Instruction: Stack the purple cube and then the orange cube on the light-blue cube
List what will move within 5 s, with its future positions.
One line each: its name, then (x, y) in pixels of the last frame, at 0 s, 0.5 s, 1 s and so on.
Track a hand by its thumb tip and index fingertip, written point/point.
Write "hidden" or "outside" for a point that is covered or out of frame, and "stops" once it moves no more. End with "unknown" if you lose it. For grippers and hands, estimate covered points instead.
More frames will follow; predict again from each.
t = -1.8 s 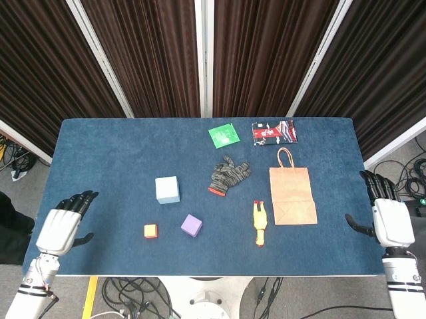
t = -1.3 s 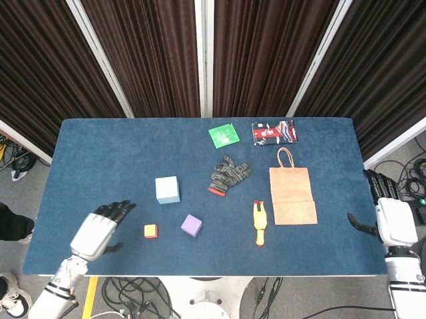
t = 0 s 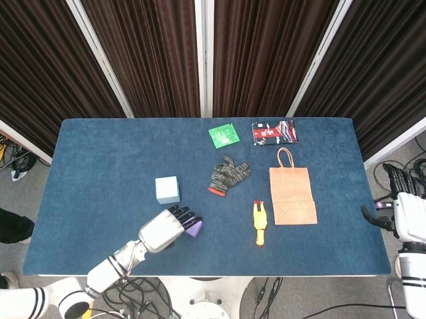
purple cube: (192, 225) (192, 225) (192, 225) (192, 225) (192, 226) (184, 219) (160, 197) (160, 188) (167, 185) stops
left robot hand: (175, 243)/(202, 219) (183, 240)/(208, 216) (187, 236)/(212, 215) (186, 234)/(210, 215) (185, 232)/(208, 215) (178, 227)/(200, 207) (154, 206)/(173, 180) (157, 196)/(169, 169) (166, 194)/(176, 166) (163, 193)/(173, 166) (162, 193)/(173, 167)
right robot hand: (362, 207)/(383, 164) (364, 206)/(387, 163) (368, 204)/(392, 161) (368, 205)/(392, 161) (369, 204)/(394, 161) (369, 204)/(394, 161) (364, 205)/(387, 162) stops

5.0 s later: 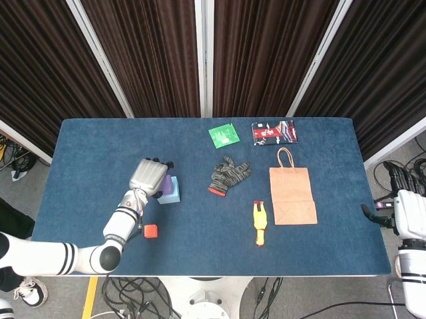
orange cube: (150, 231) (150, 231) (150, 231) (150, 231) (150, 231) (150, 231) (150, 231) (150, 231) (150, 231) (150, 231) (136, 221)
left robot hand: (162, 193)/(173, 167) (164, 194)/(174, 166) (161, 194)/(171, 161) (137, 197)/(146, 160) (120, 227)/(129, 199) (128, 253)/(138, 230) (141, 249)/(152, 225) (146, 244)/(156, 219) (149, 242)/(158, 218) (149, 240)/(158, 217) (135, 229)/(142, 208)

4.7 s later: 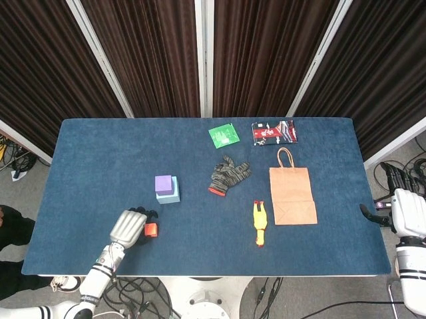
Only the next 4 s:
orange cube: (150, 230) (126, 215) (122, 185) (156, 182) (166, 182) stops
left robot hand: (149, 238)/(157, 217) (126, 223)/(132, 203) (124, 192)/(128, 171) (156, 189)/(163, 169) (166, 189)/(174, 169) (164, 189)/(173, 169) (164, 189)/(173, 169) (164, 189)/(172, 169) (160, 193)/(174, 159)

